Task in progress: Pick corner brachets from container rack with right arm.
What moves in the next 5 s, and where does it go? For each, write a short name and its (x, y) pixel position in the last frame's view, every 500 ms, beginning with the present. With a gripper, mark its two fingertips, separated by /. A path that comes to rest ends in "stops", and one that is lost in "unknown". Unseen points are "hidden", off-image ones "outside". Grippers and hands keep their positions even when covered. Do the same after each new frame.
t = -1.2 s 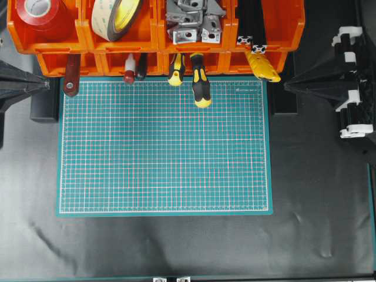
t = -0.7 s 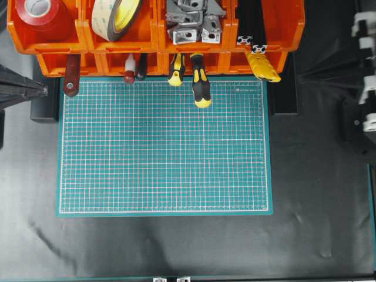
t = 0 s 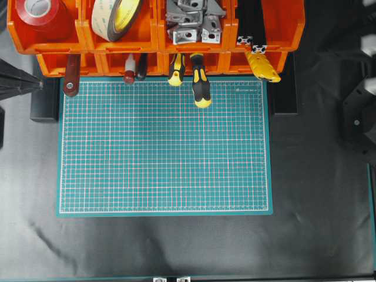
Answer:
grey metal corner bracket: (187, 18) (187, 18) (187, 18) (187, 18) (187, 18) (181, 16) (176, 13) (176, 12) (173, 12) (203, 17) (234, 22)
grey metal corner bracket: (192, 4) (192, 4) (192, 4) (192, 4) (192, 4) hidden hidden hidden hidden hidden (249, 20)
robot's left gripper: (38, 74)/(37, 79) (40, 75)/(40, 81) (40, 84)/(39, 90) (43, 86)/(42, 91) (42, 86)/(41, 92) (41, 86)/(40, 91) (40, 85)/(39, 91) (38, 85)/(37, 90) (36, 84)/(35, 89) (36, 84)/(35, 89) (33, 85)/(32, 90)
robot's right gripper: (315, 51)/(316, 44) (258, 5)/outside (210, 4)/outside (192, 9)/outside (186, 14)/outside (182, 18)/outside (180, 19)/outside (190, 13)/outside outside outside (220, 31)/outside

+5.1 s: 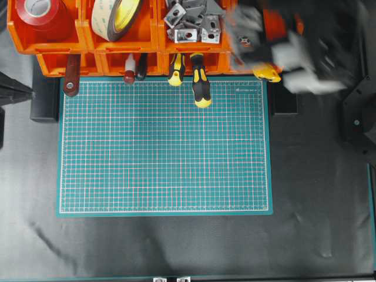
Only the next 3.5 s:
grey metal corner bracket: (240, 23) (220, 80) (200, 136) (186, 169) (174, 148) (166, 128) (164, 120) (162, 112)
grey metal corner bracket: (249, 20) hidden hidden hidden hidden hidden hidden (175, 162)
robot's left gripper: (29, 84)/(29, 89) (12, 78)/(11, 83) (8, 76)/(7, 82) (8, 76)/(7, 82) (8, 76)/(7, 82) (8, 76)/(7, 82) (7, 77)/(6, 83) (4, 77)/(3, 82)
robot's right gripper: (239, 56)/(235, 9) (250, 176)/(235, 140) (199, 194)/(185, 168) (186, 189)/(173, 166) (186, 187)/(170, 157) (186, 186)/(169, 152) (192, 187)/(179, 149) (243, 182)/(229, 135)

